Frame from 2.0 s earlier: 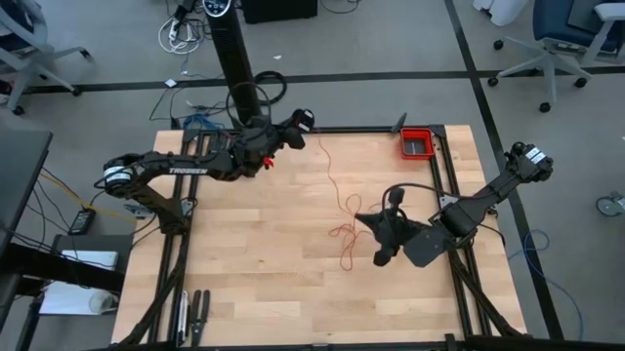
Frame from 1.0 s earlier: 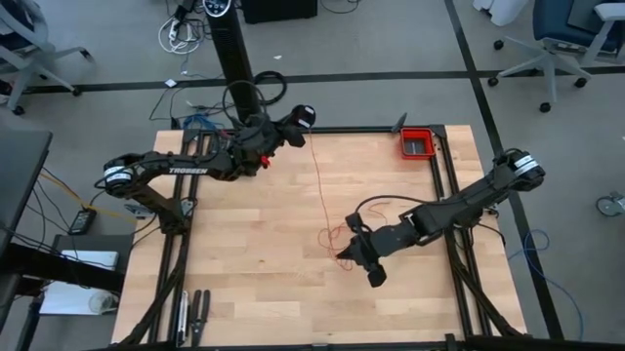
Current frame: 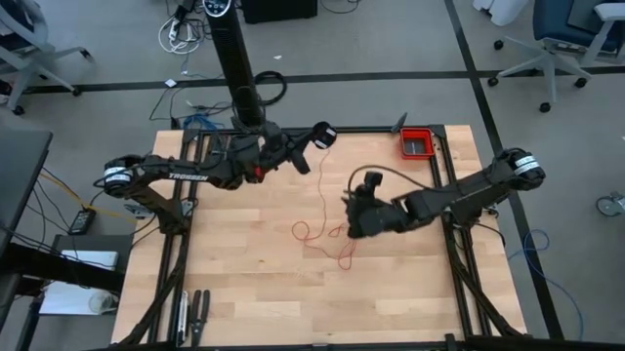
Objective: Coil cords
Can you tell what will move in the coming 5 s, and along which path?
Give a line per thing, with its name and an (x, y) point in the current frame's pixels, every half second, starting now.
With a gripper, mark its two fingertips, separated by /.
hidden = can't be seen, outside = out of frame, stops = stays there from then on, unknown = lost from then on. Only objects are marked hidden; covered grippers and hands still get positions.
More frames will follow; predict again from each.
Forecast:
black wire spool: (324, 136) (332, 153) (334, 161) (333, 164) (330, 159) (325, 151) (321, 143) (315, 141) (320, 158) (322, 176) (322, 183)
robot's left gripper: (314, 131)/(315, 131) (321, 147)/(321, 147) (322, 154)/(323, 154) (323, 158)/(323, 158) (322, 157)/(322, 157) (319, 150)/(319, 150) (309, 138)/(310, 139) (300, 134)/(300, 134) (314, 154)/(314, 154) (318, 170)/(318, 170) (315, 179)/(315, 179)
robot's right gripper: (343, 198)/(345, 193) (339, 179)/(341, 175) (345, 186)/(347, 182) (337, 182)/(338, 178) (333, 183)/(335, 179) (333, 184)/(333, 184) (330, 192)/(330, 192) (319, 200)/(319, 200) (316, 204)/(316, 204) (327, 189)/(327, 189) (354, 181)/(354, 181)

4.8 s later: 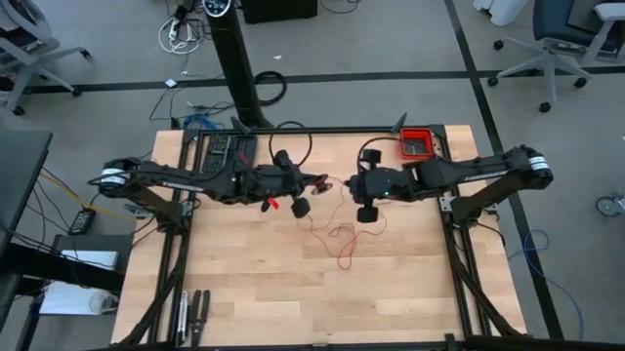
black wire spool: (321, 184) (322, 181) (318, 158) (318, 155) (318, 154) (318, 153) (312, 145) (303, 138) (301, 142) (314, 159) (323, 173)
robot's left gripper: (317, 179)/(317, 179) (317, 173)/(317, 173) (310, 152)/(310, 152) (307, 150)/(307, 150) (307, 149)/(307, 149) (307, 148)/(307, 148) (301, 141)/(301, 141) (289, 135)/(289, 135) (288, 137)/(288, 137) (305, 153)/(305, 153) (315, 167)/(315, 167)
robot's right gripper: (346, 183)/(346, 183) (343, 188)/(343, 188) (331, 199)/(332, 195) (339, 196)/(341, 190) (337, 200)/(338, 194) (328, 198)/(329, 192) (327, 198)/(327, 198) (316, 210)/(316, 210) (310, 223)/(310, 223) (314, 220)/(314, 220) (312, 206)/(312, 206)

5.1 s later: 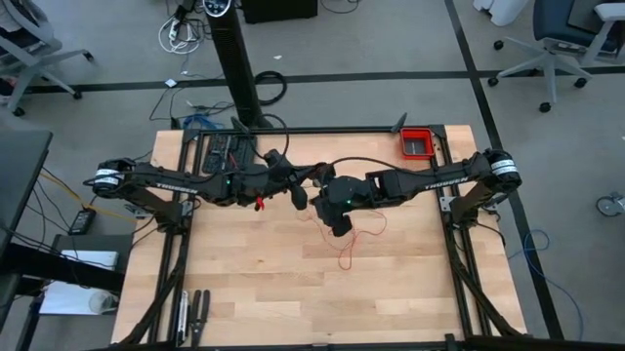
black wire spool: (324, 175) (324, 177) (323, 179) (323, 182) (324, 186) (325, 188) (322, 183) (319, 180) (319, 176) (319, 170) (320, 170)
thin red wire: (339, 225) (343, 224) (347, 223) (347, 222) (348, 221) (354, 216) (355, 217) (355, 217) (353, 219) (349, 220) (347, 220)
robot's left gripper: (314, 168)/(314, 168) (314, 171)/(314, 171) (316, 174)/(316, 174) (317, 174)/(317, 174) (318, 180)/(318, 180) (318, 180)/(318, 180) (316, 174)/(316, 174) (312, 173)/(312, 173) (313, 162)/(313, 162) stops
robot's right gripper: (311, 201)/(311, 201) (325, 178)/(325, 178) (343, 171)/(343, 171) (325, 182)/(325, 182) (340, 164)/(340, 164) (373, 161)/(373, 161) (380, 171)/(380, 171) (379, 182)/(379, 182) (368, 191)/(368, 190) (364, 199)/(367, 193) (357, 194)/(359, 189)

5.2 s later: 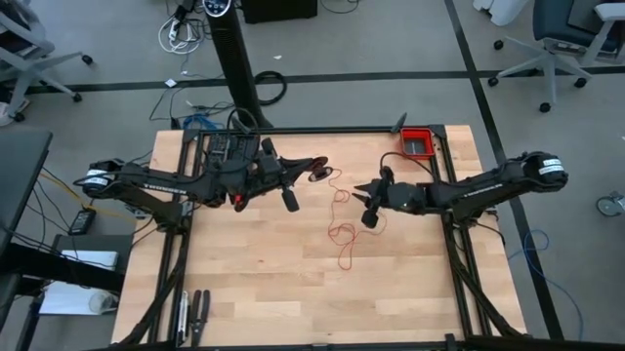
black wire spool: (319, 170) (319, 170) (319, 168) (315, 154) (310, 144) (313, 146) (319, 152) (322, 157) (324, 161) (318, 147) (319, 150)
robot's left gripper: (312, 161)/(312, 161) (312, 161)/(312, 161) (312, 161)/(312, 161) (304, 144)/(304, 144) (300, 139)/(300, 139) (297, 135)/(297, 135) (311, 147)/(311, 147) (314, 147)/(314, 147) (316, 150)/(316, 150) (308, 136)/(308, 136) (307, 138)/(307, 138)
robot's right gripper: (353, 195)/(355, 189) (341, 195)/(343, 190) (340, 191)/(341, 189) (339, 199)/(339, 199) (330, 214)/(330, 214) (327, 226)/(327, 226) (325, 206)/(325, 206) (333, 210)/(333, 210) (337, 199)/(337, 199) (323, 210)/(323, 210) (318, 222)/(318, 220)

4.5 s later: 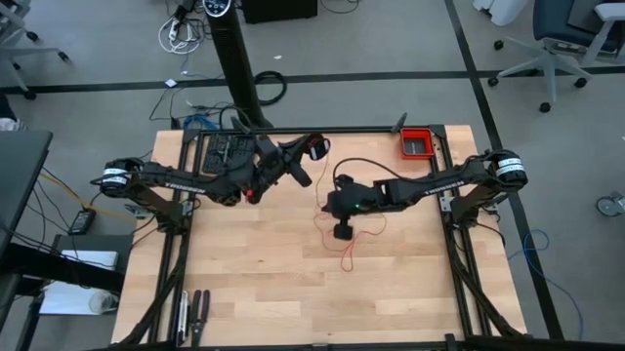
black wire spool: (318, 147) (319, 150) (319, 152) (321, 156) (325, 161) (326, 164) (327, 166) (327, 168) (328, 170) (329, 175) (329, 180)
robot's left gripper: (308, 136)/(308, 136) (307, 138)/(307, 138) (311, 143)/(311, 143) (311, 145)/(311, 145) (316, 150)/(316, 150) (317, 152)/(317, 152) (318, 154)/(318, 154) (319, 155)/(319, 155) (319, 157)/(319, 157) (326, 169)/(326, 169) (326, 172)/(326, 172)
robot's right gripper: (323, 210)/(323, 210) (318, 222)/(318, 220) (328, 237)/(327, 228) (336, 206)/(334, 200) (317, 194)/(314, 191) (319, 201)/(316, 198) (320, 203)/(316, 201) (316, 197)/(316, 196) (312, 208)/(312, 208) (310, 197)/(310, 197) (315, 188)/(315, 188)

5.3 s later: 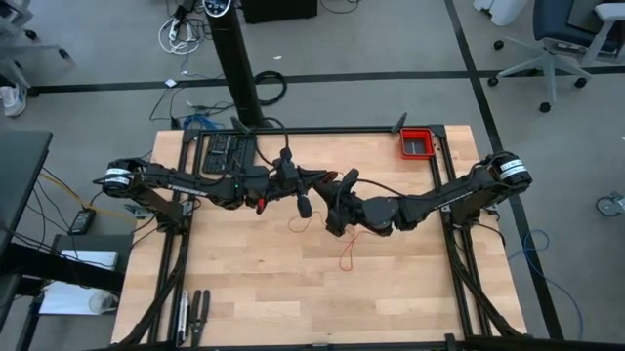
black wire spool: (328, 181) (328, 182) (329, 181) (329, 185) (330, 189) (330, 193) (330, 194) (327, 193) (331, 186) (335, 178) (333, 178)
thin red wire: (335, 222) (341, 221) (345, 220) (345, 223) (344, 227) stops
robot's left gripper: (327, 174)/(327, 174) (325, 174)/(325, 174) (324, 172)/(324, 172) (324, 172)/(324, 172) (324, 174)/(324, 174) (328, 186)/(328, 186) (329, 187)/(329, 187) (327, 184)/(327, 184) (318, 178)/(320, 187) (329, 197)/(331, 205) (336, 192)/(339, 200)
robot's right gripper: (315, 184)/(315, 184) (325, 173)/(325, 173) (350, 166)/(350, 166) (373, 159)/(373, 159) (365, 189)/(365, 187) (345, 204)/(346, 200) (337, 200)/(337, 196) (332, 198)/(332, 198) (341, 194)/(341, 194) (344, 183)/(344, 183) (338, 185)/(338, 185)

